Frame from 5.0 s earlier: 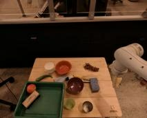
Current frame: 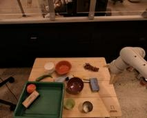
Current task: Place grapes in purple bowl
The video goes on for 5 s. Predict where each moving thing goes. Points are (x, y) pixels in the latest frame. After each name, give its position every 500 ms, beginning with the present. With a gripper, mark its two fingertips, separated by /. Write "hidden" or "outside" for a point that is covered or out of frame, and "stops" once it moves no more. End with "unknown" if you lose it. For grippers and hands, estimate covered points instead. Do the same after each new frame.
robot's right gripper: (110, 83)/(104, 68) (108, 82)/(102, 67) (108, 82)/(101, 68) (106, 82)/(100, 67) (104, 81)/(98, 66) (103, 80)/(97, 66) (101, 79)/(96, 65) (100, 78)/(94, 64) (99, 77)/(93, 64) (97, 76)/(92, 63) (97, 76)/(92, 63)

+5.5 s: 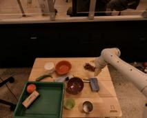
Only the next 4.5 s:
robot's right gripper: (94, 75)/(90, 62) (93, 74)/(91, 62) (92, 73)/(91, 62) (92, 73)/(92, 62) (92, 74)/(92, 64) (92, 73)/(92, 66) (92, 71)/(92, 69) (92, 70)/(92, 69) (92, 70)/(92, 69) (92, 69)/(92, 68)

